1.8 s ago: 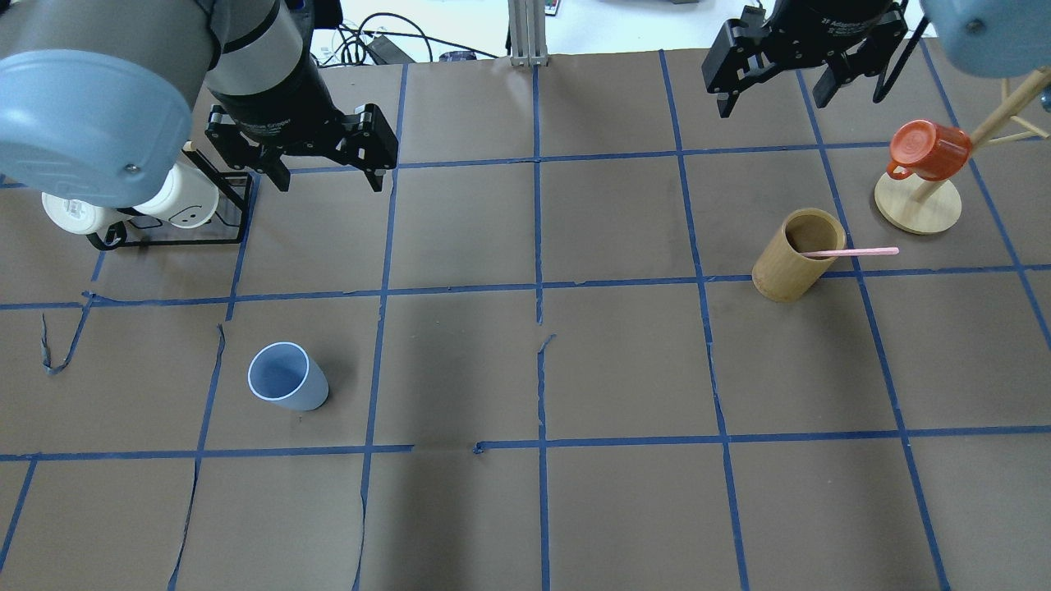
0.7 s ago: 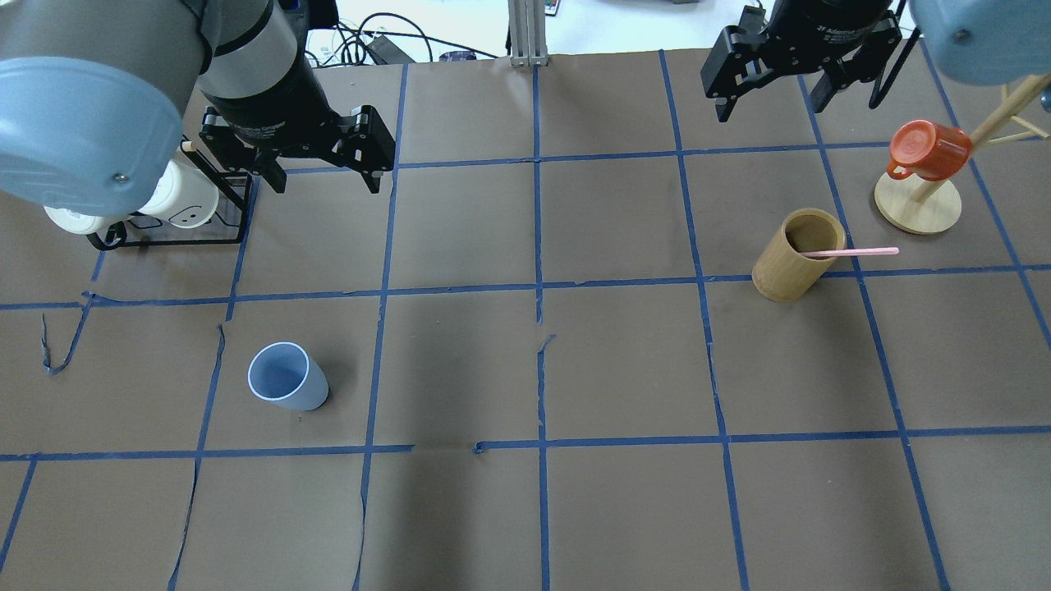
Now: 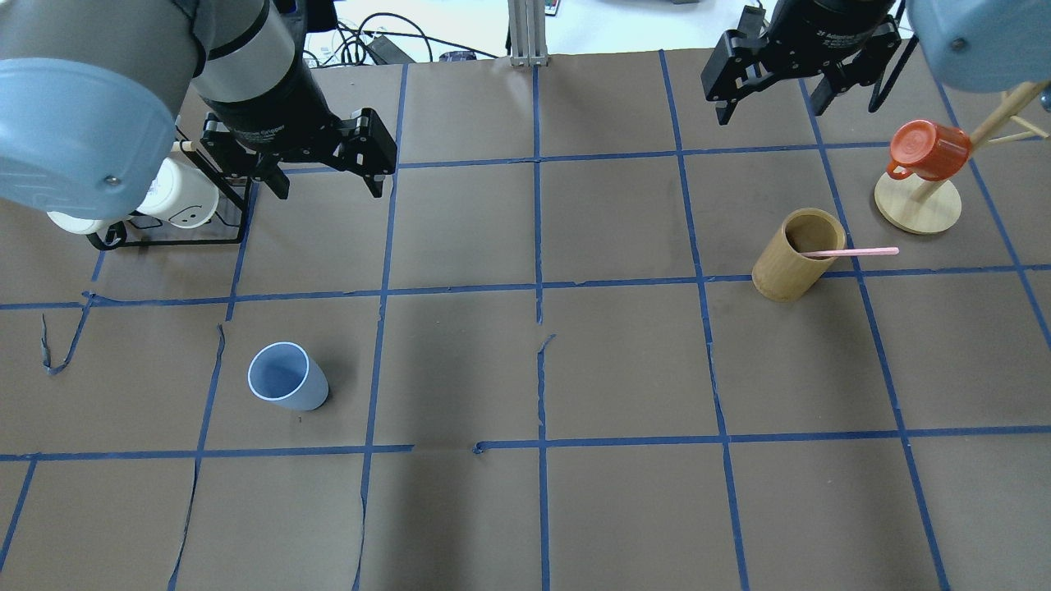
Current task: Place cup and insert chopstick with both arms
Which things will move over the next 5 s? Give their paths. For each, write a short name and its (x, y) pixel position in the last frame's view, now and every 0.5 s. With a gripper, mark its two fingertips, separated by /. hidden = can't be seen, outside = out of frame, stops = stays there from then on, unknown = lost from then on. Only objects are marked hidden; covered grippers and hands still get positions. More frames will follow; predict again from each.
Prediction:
light blue cup: (287, 376) (287, 376) (287, 376) (287, 376) (287, 376) (294, 369) (325, 333) (376, 286) (454, 231) (515, 192) (529, 196)
pink chopstick: (839, 253) (839, 253) (839, 253) (839, 253) (839, 253) (839, 253) (839, 253) (839, 253) (839, 253) (837, 251) (842, 227)
robot's left gripper: (290, 193)/(376, 190) (292, 197)/(378, 193) (283, 231)/(365, 226) (262, 332)/(333, 325) (269, 391)/(328, 387) (295, 385)/(309, 384) (313, 354)/(316, 354) (397, 277)/(400, 276) (488, 203)/(490, 201) (538, 176)/(540, 175) (550, 180)/(552, 178)
robot's right gripper: (724, 118)/(810, 111) (754, 117)/(838, 107) (817, 149)/(886, 128) (832, 203)/(893, 176) (841, 259)/(896, 231) (839, 270)/(891, 242) (840, 272)/(888, 249) (845, 261)/(877, 245) (853, 257)/(869, 248) (862, 248)/(867, 246) (881, 223)/(886, 221)

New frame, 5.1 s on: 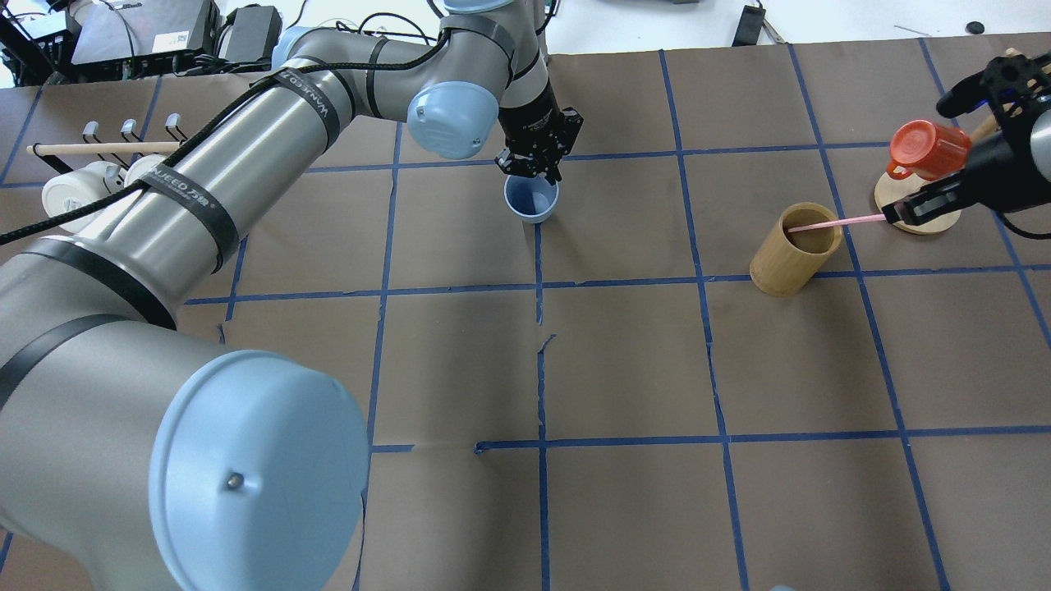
light blue cup: (530, 197) (544, 175) stops
pink chopstick: (844, 222) (889, 207) (879, 177) (754, 109) (681, 102) (607, 100) (566, 116) (553, 134) (547, 150) (548, 162) (550, 174)
robot's left gripper: (552, 178)/(554, 177) (548, 169)/(567, 155) (514, 139)/(565, 108) (450, 101)/(515, 82) (357, 87)/(434, 89) (269, 152)/(348, 163) (237, 165)/(320, 171) (237, 176)/(320, 179) (238, 188)/(321, 192) (236, 201)/(320, 205) (236, 204)/(319, 207)
robot's right gripper: (888, 215)/(893, 213) (950, 178)/(956, 176) (918, 129)/(923, 126) (774, 77)/(781, 76) (692, 76)/(699, 76) (612, 84)/(619, 85) (557, 106)/(563, 106) (550, 124)/(556, 125) (546, 142)/(553, 143) (534, 123)/(560, 125) (615, 100)/(653, 95)

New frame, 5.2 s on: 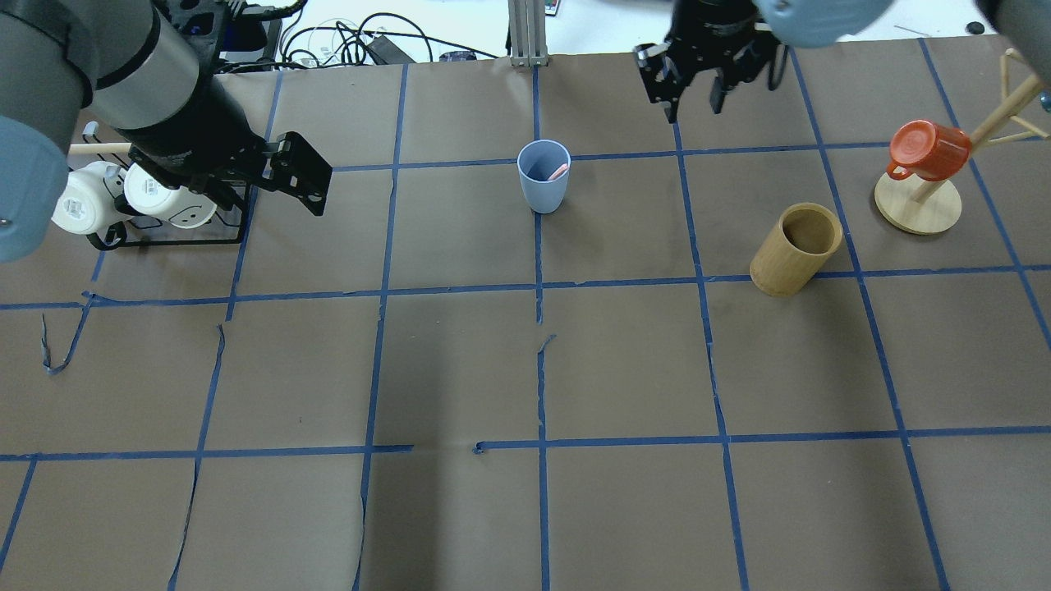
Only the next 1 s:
robot's right gripper: (680, 124)/(723, 116) (714, 186)/(781, 172) (707, 184)/(792, 168)

